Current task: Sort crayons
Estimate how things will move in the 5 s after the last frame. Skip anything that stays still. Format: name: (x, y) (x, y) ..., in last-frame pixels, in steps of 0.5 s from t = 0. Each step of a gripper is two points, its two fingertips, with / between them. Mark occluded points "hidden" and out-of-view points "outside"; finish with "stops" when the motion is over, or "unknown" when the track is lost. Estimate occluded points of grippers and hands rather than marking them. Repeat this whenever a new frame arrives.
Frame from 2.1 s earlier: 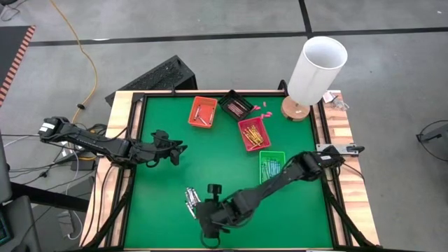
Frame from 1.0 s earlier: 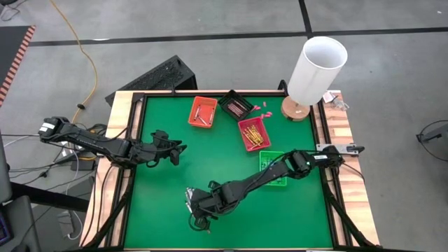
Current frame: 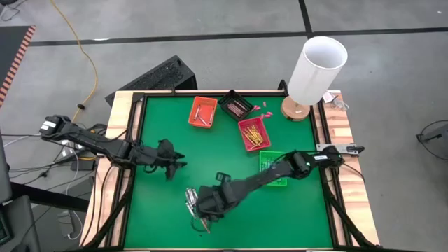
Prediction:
black crayon with white wrapper: (196, 196) (196, 196) (196, 196) (196, 196) (196, 196) (198, 196) (202, 193) (206, 189) (210, 185) (217, 178) (224, 172)
black crayon with white wrapper: (193, 197) (193, 197) (193, 197) (193, 197) (193, 197) (194, 197) (198, 195) (201, 193) (205, 190) (211, 187) (218, 183)
black crayon with white wrapper: (190, 197) (190, 197) (190, 197) hidden hidden hidden hidden hidden (200, 202) (207, 203) (214, 203)
brown crayon: (195, 200) (195, 200) (195, 200) (195, 200) (195, 200) (197, 200) (201, 199) (206, 198) (211, 197) (218, 193) (224, 189)
brown crayon: hidden (203, 214) (203, 214) (203, 214) (203, 214) (204, 214) (208, 213) (213, 211) (218, 209) (226, 205) (234, 202)
brown crayon: (204, 225) (204, 225) (204, 225) (204, 225) (204, 225) (204, 225) (208, 224) (212, 222) (216, 221) (224, 219) (232, 217)
robot's left gripper: (185, 157)/(187, 163) (191, 179)/(190, 188) (191, 207)/(188, 215) (191, 205)/(188, 213) (189, 203)/(185, 210) (189, 203)/(187, 206) (188, 204)/(187, 207) (192, 203)/(192, 203) (195, 201)/(195, 201) (207, 195)/(207, 195) (220, 202)/(220, 202)
robot's right gripper: (212, 198)/(213, 195) (239, 186)/(240, 182) (245, 187)/(247, 183) (245, 187)/(247, 183) (245, 187)/(247, 183) (246, 187)/(247, 183) (245, 187)/(247, 183) (246, 188)/(247, 184) (249, 192)/(251, 188) (260, 204)/(262, 200) (254, 195)/(256, 192)

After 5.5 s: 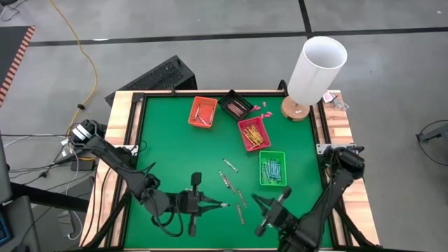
black crayon with white wrapper: (230, 165) (235, 160) (238, 157) (241, 154) (243, 151) stops
black crayon with white wrapper: (221, 204) (207, 200) (195, 187) (201, 183) (218, 188) (226, 192) (226, 192) (226, 192) (227, 190) (228, 188) (226, 193)
brown crayon: (230, 185) (232, 183) (233, 183) (233, 183) (233, 183) (233, 183) (233, 183) (233, 183) (234, 178) (239, 160) (242, 156)
robot's left gripper: (222, 204)/(222, 204) (213, 208)/(213, 208) (196, 188)/(196, 188) (197, 173)/(197, 173) (209, 175)/(209, 175) (209, 177)/(209, 177) (212, 181)/(212, 185) (222, 186)/(222, 193) (218, 186)/(218, 186) (220, 189)/(220, 189) (222, 185)/(222, 185)
robot's right gripper: (252, 194)/(252, 194) (222, 207)/(222, 207) (207, 196)/(207, 196) (239, 179)/(239, 178) (228, 173)/(229, 164) (227, 182)/(228, 170) (236, 189)/(237, 177) (240, 194)/(242, 182) stops

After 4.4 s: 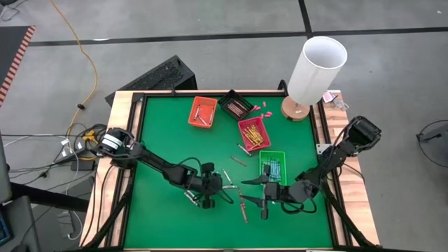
black crayon with white wrapper: (244, 150) (244, 150) (244, 150) (244, 150) (244, 150) (244, 150) (244, 152) (241, 161) (242, 173) hidden hidden
black crayon with white wrapper: (229, 187) (226, 192) (223, 197) stops
brown crayon: (239, 161) (241, 156) (244, 152) (244, 152) (244, 152) (244, 152) (243, 154) (239, 164) (238, 179) hidden hidden
robot's left gripper: (220, 188)/(220, 188) (222, 185)/(222, 185) (223, 188)/(223, 188) (224, 168)/(224, 172) (225, 147)/(225, 153) (237, 143)/(236, 148) (240, 144)/(239, 149) (232, 157)/(231, 161) (228, 172)/(227, 176) (239, 182)/(238, 187) (245, 171)/(244, 176)
robot's right gripper: (241, 196)/(242, 184) (242, 195)/(243, 182) (242, 193)/(244, 180) (245, 195)/(247, 181) (257, 202)/(259, 188) (265, 208)/(266, 194) (267, 208)/(269, 194) (267, 208)/(269, 194) (267, 208)/(269, 194) (267, 211)/(269, 197) (269, 212)/(270, 198)

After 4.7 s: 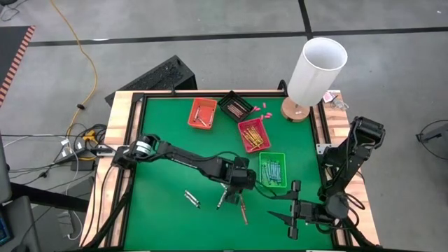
black crayon with white wrapper: hidden hidden hidden hidden hidden (238, 174) (216, 171) (204, 163) (206, 161) (216, 162) (216, 162)
robot's left gripper: (245, 180)/(244, 185) (242, 170)/(242, 175) (235, 174)/(235, 176) (240, 171)/(240, 171) (239, 163)/(239, 163) (236, 173)/(236, 173) (213, 174)/(213, 174) (201, 164)/(201, 164) (206, 162)/(206, 162) (216, 164)/(216, 164) (216, 164)/(216, 164)
robot's right gripper: (269, 212)/(270, 198) (269, 212)/(270, 198) (269, 212)/(270, 198) (269, 212)/(270, 198) (267, 210)/(269, 196) (256, 198)/(259, 185) (249, 193)/(251, 179) (239, 180)/(241, 167) (230, 168)/(230, 157) (217, 175)/(218, 163) (216, 169)/(218, 158)

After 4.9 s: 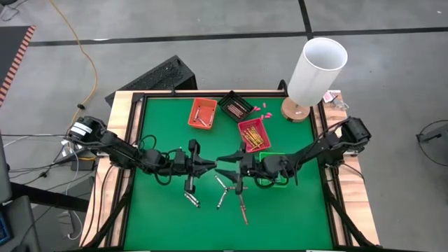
black crayon with white wrapper: (216, 162) (217, 163) (217, 163) (218, 163) (218, 148) (217, 133) (207, 121) hidden (202, 114) stops
robot's left gripper: (216, 164)/(216, 164) (216, 164)/(216, 164) (218, 165)/(218, 165) (218, 165)/(218, 165) (216, 156)/(217, 164) (200, 145)/(204, 155) (198, 144)/(202, 155) (196, 149)/(200, 160) (195, 150)/(198, 160) (190, 173)/(190, 184) (193, 193)/(191, 203)
robot's right gripper: (216, 170)/(218, 159) (216, 168)/(217, 157) (214, 171)/(215, 160) (214, 166)/(214, 165) (215, 163)/(215, 162) (216, 131)/(216, 131) (203, 121)/(203, 121) (206, 113)/(206, 113) (205, 114)/(209, 112) (221, 104)/(224, 99) (241, 107)/(244, 101)

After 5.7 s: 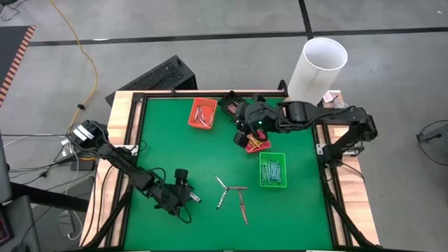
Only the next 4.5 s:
black crayon with white wrapper: (194, 195) (204, 177) (207, 172) (208, 171) stops
black crayon with white wrapper: (193, 197) (197, 184) (199, 179) (200, 175) (201, 171) (200, 164) (191, 162) (189, 162) (190, 160) (193, 157)
robot's left gripper: (195, 189)/(193, 198) (197, 181)/(196, 190) (199, 175)/(197, 183) (197, 176)/(197, 178) (201, 174)/(201, 174) (203, 162)/(203, 162) (189, 163)/(189, 163) (189, 162)/(189, 162) (190, 161)/(190, 162) (195, 154)/(195, 155)
robot's right gripper: (230, 121)/(233, 115) (231, 121)/(233, 116) (230, 126)/(233, 120) (230, 132)/(233, 126) (230, 136)/(232, 129) (231, 156)/(232, 148) (217, 170)/(217, 162) (205, 164)/(205, 153) (198, 162)/(199, 147) (198, 163)/(198, 149)

